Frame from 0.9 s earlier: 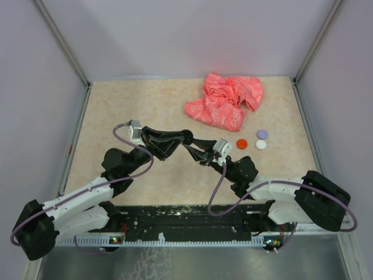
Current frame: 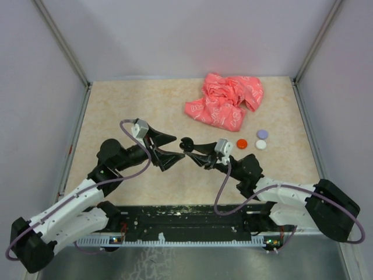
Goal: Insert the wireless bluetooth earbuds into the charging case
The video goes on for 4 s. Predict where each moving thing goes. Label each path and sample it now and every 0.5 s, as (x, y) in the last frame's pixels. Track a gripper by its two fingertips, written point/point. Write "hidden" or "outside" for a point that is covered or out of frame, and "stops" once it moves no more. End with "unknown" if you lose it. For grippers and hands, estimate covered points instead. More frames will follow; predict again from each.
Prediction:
round black charging case: (186, 144) (183, 150) (181, 152) (194, 154) (217, 156) (236, 157) (240, 156) stops
robot's left gripper: (176, 138)/(184, 153) (182, 143)/(183, 159) (181, 145)/(181, 162) (160, 134)/(173, 143) (129, 141)/(149, 143) (117, 143)/(138, 142) (113, 144)/(133, 142) (105, 146)/(124, 146) (105, 148)/(124, 150)
robot's right gripper: (184, 149)/(186, 145) (181, 156)/(182, 151) (179, 156)/(180, 152) (189, 156)/(191, 153) (220, 154)/(222, 155) (232, 157)/(238, 161) (242, 151)/(256, 159) (255, 136)/(274, 138) (259, 140)/(281, 141)

